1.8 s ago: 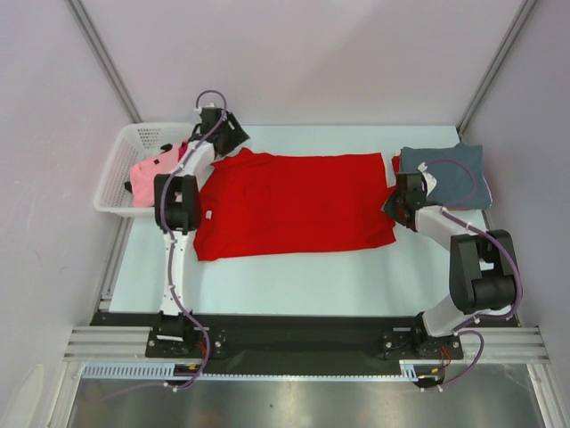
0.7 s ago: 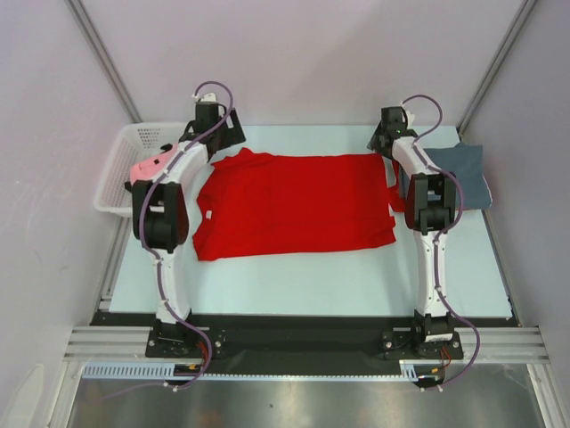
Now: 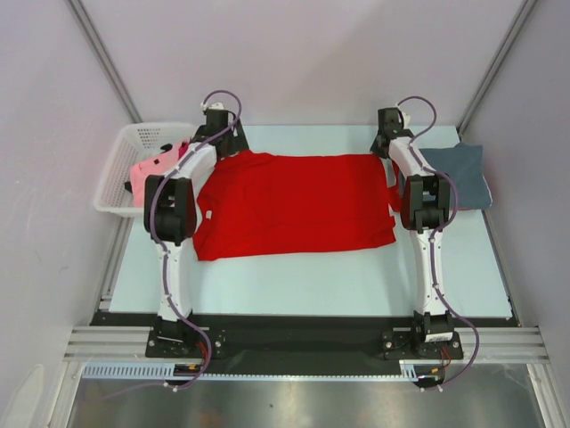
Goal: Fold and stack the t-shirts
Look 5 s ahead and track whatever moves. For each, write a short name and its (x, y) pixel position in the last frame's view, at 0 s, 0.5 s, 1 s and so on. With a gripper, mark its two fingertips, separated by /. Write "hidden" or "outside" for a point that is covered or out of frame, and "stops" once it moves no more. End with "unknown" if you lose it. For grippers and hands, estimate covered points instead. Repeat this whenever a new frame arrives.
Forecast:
red t-shirt: (293, 205) (293, 205) (293, 205) (293, 203) (293, 205) (295, 209) (295, 217) (293, 220) stops
robot's left gripper: (221, 153)/(244, 146) (227, 162)/(239, 158) (232, 156)/(232, 156) (235, 145)/(235, 145) (237, 153)/(237, 153) (234, 163)/(234, 163) (236, 178)/(236, 178) (231, 195)/(231, 195) (232, 220)/(232, 220) (224, 217)/(245, 217) (213, 211)/(231, 204)
robot's right gripper: (379, 155)/(379, 155) (379, 155)/(379, 155) (378, 155)/(378, 155) (378, 151)/(378, 151) (383, 159)/(383, 159) (386, 164)/(386, 164) (388, 176)/(388, 176) (392, 196)/(392, 196) (391, 204)/(394, 206) (366, 191)/(376, 196) (278, 193)/(286, 195)

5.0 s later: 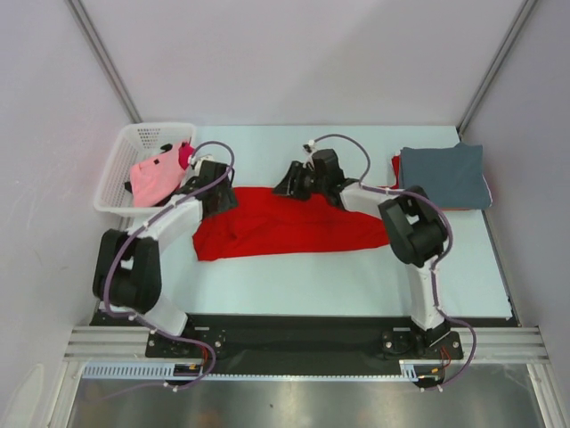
robot's left gripper: (213, 210)/(231, 203) (219, 201)/(235, 194) (219, 202)/(234, 196) (219, 202)/(234, 196) (219, 202)/(234, 196) (219, 202)/(233, 196) (221, 205)/(236, 199) (215, 224)/(230, 216) (209, 252)/(223, 243) (220, 272)/(230, 265) (225, 271)/(234, 265)
robot's right gripper: (274, 192)/(281, 195) (250, 207)/(256, 210) (256, 225)/(260, 227) (257, 217)/(262, 217) (236, 222)/(242, 223) (259, 261)/(264, 260) (267, 251)/(274, 249) (248, 251)/(252, 250) (255, 265)/(261, 264) (268, 256)/(277, 255) (272, 259)/(274, 259)

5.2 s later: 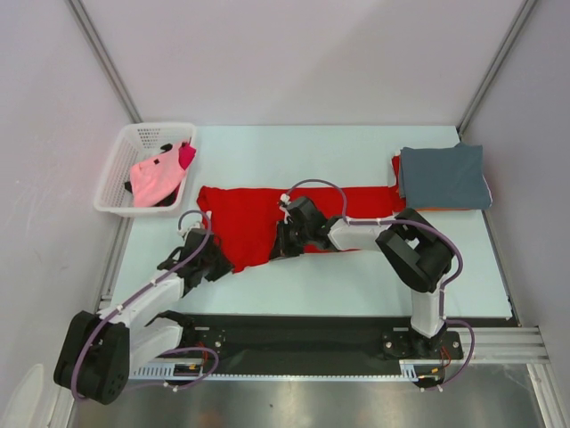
robot's left gripper: (230, 268)/(233, 266) (233, 270)/(233, 270) (232, 259)/(232, 259) (228, 254)/(228, 254) (224, 241)/(225, 240) (224, 234)/(226, 231) (220, 234)/(225, 228) (220, 242)/(230, 232) (218, 246)/(227, 238) (226, 248)/(228, 246) (225, 246)/(225, 246)
robot's right gripper: (271, 258)/(271, 258) (270, 250)/(270, 250) (269, 246)/(269, 246) (268, 239)/(268, 239) (268, 232)/(268, 232) (266, 226)/(271, 231) (266, 232)/(273, 236) (270, 235)/(277, 236) (268, 240)/(274, 240) (270, 241)/(270, 241) (275, 243)/(276, 243)

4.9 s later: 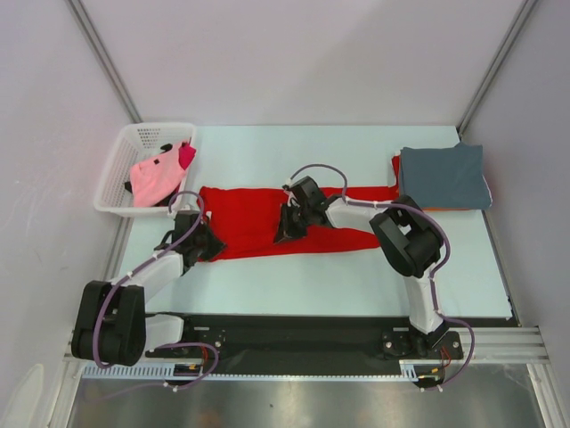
robot's left gripper: (225, 246)/(225, 246) (224, 247)/(224, 247) (223, 246)/(223, 246) (222, 247)/(222, 247) (221, 247)/(221, 247) (221, 247)/(221, 247) (214, 243)/(219, 239) (224, 232)/(225, 232) (223, 246)/(223, 246) (207, 221)/(212, 218) (212, 192)/(222, 183)
robot's right gripper: (275, 242)/(275, 242) (276, 246)/(281, 247) (265, 239)/(273, 239) (268, 240)/(275, 240) (270, 244)/(275, 243) (277, 245)/(278, 245) (276, 243)/(281, 243) (263, 237)/(264, 237) (264, 246)/(268, 247) (300, 233)/(307, 233) (355, 241)/(370, 246)

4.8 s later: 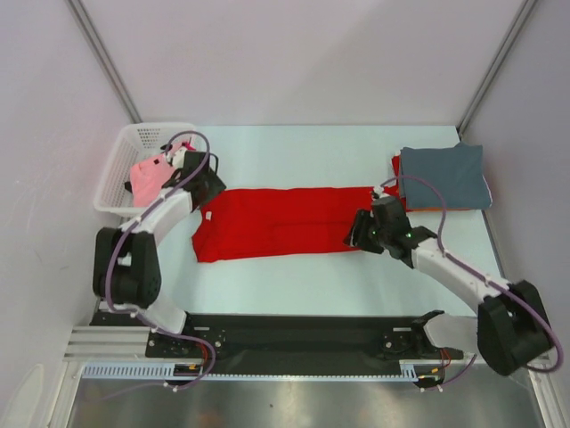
robot's left gripper: (206, 199)/(219, 188) (217, 198)/(225, 189) (220, 194)/(220, 194) (222, 186)/(222, 186) (224, 183)/(224, 183) (237, 182)/(237, 182) (243, 167)/(243, 167) (271, 152)/(271, 152) (325, 151)/(325, 151) (310, 146)/(324, 137) (286, 146)/(303, 141)
robot's right gripper: (344, 241)/(357, 244) (373, 240)/(387, 247) (387, 242)/(402, 253) (387, 241)/(396, 248) (389, 240)/(389, 240) (377, 252)/(377, 252) (362, 269)/(362, 269) (307, 293)/(307, 293) (256, 257)/(276, 256) (340, 191)/(355, 198) (332, 161)/(342, 168)

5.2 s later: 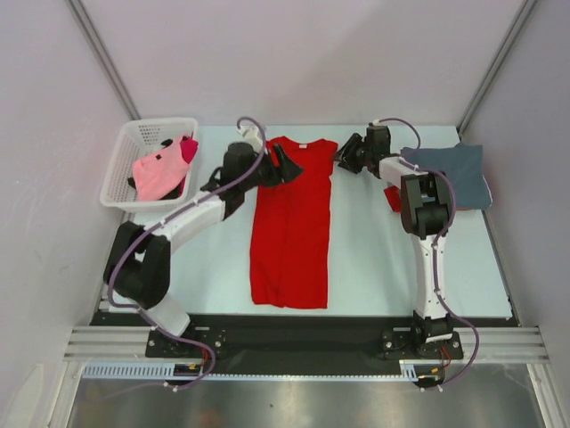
robot's left gripper: (287, 173)/(303, 170) (303, 255)/(319, 256) (302, 260)/(321, 263) (256, 269)/(270, 268) (250, 286)/(263, 285) (259, 285)/(259, 285) (251, 289)/(251, 289) (245, 288)/(259, 286) (254, 289)/(255, 289) (246, 293)/(246, 293) (246, 293)/(261, 289)
robot's right gripper: (332, 159)/(339, 165) (330, 151)/(330, 151) (335, 142)/(343, 148) (331, 183)/(338, 186) (328, 246)/(336, 247) (328, 274)/(338, 274) (331, 288)/(338, 288) (329, 286)/(337, 287) (325, 289)/(325, 289) (335, 290)/(335, 290) (336, 291)/(336, 291)

